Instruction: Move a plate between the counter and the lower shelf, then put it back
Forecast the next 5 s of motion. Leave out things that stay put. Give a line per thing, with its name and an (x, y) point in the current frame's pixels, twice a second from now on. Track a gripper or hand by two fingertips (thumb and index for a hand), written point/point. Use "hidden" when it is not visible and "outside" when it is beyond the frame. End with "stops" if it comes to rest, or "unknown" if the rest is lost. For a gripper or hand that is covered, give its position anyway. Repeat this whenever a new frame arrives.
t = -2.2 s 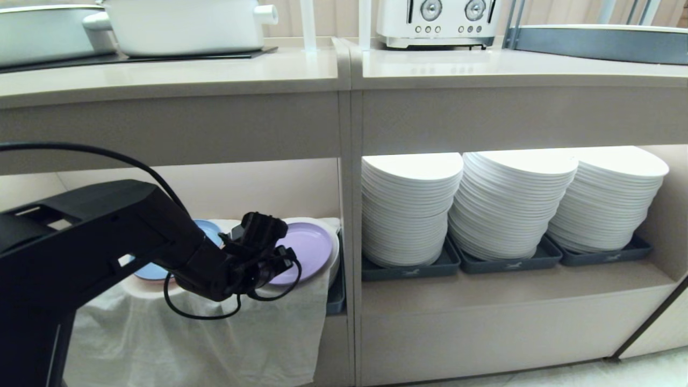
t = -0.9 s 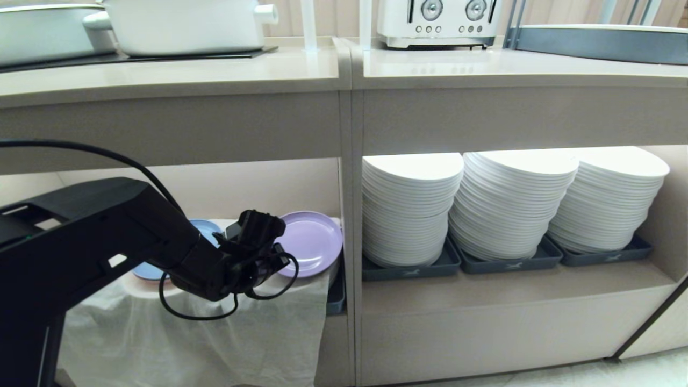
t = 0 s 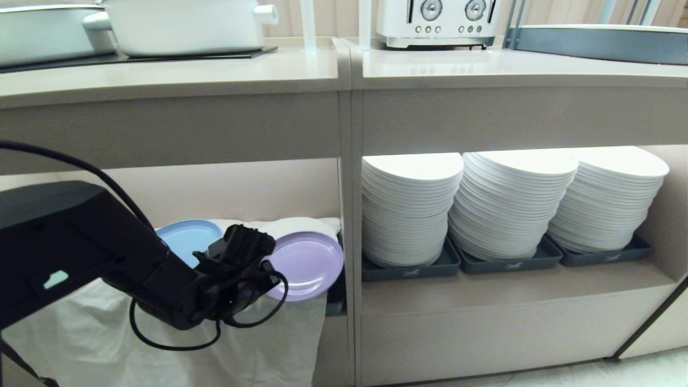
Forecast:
purple plate: (301, 266) (295, 275) (280, 285) (265, 296) (258, 326) (258, 339) (255, 363) (244, 378) stops
robot's left gripper: (260, 285)/(262, 284) (250, 289)/(252, 287) (235, 294)/(238, 292) (213, 315)/(215, 313) (199, 343)/(201, 340) (198, 351)/(200, 349) (192, 378)/(195, 376) outside stops

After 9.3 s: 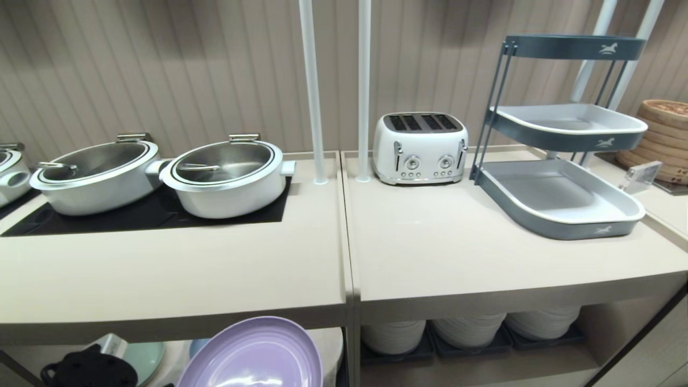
white cloth: hidden hidden hidden hidden hidden hidden (575, 363) (513, 353) (497, 348) (487, 343) (485, 341)
hand on the left: outside outside outside outside outside outside (466, 352)/(457, 357) (419, 328)/(412, 333) (427, 314)/(418, 316) stops
hand on the right: outside outside outside outside outside outside (647, 306)/(659, 307) (618, 307)/(626, 303) outside outside outside

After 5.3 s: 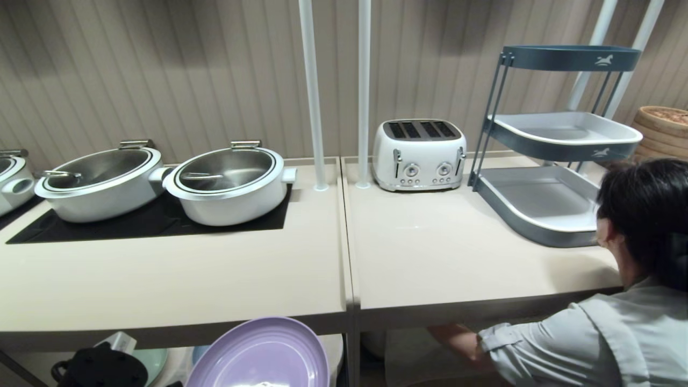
purple plate: (257, 381) (257, 381) (257, 380) (257, 380) (257, 379) (257, 379) (257, 379) (257, 379) (257, 379) (257, 372) (250, 357)
white cloth: (484, 341) (483, 341) (502, 341) (523, 341) (549, 342) (575, 342) (601, 342) (626, 342) (639, 342) stops
robot's left gripper: outside outside outside outside outside outside outside outside outside outside (186, 372)/(189, 370)

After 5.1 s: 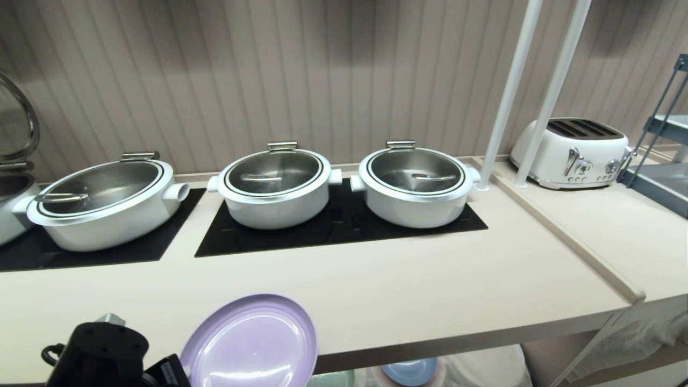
purple plate: (247, 354) (250, 329) (238, 305) (238, 301) (247, 292) stops
robot's left gripper: (183, 374)/(186, 371) (190, 346)/(193, 344) (180, 327)/(182, 325) (187, 324)/(190, 322) (202, 312)/(204, 310) (207, 315)/(209, 313) (207, 317)/(211, 312) (195, 324)/(223, 297) (185, 323)/(223, 287) (163, 344)/(210, 302) (150, 355)/(199, 313)

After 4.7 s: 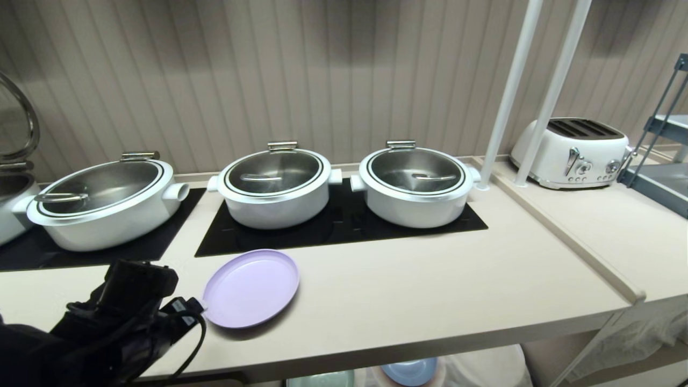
robot's left gripper: (156, 350)/(205, 306) (153, 346)/(186, 318) (141, 318)/(142, 317) (98, 326)/(100, 325) (74, 379)/(76, 379) outside outside stops

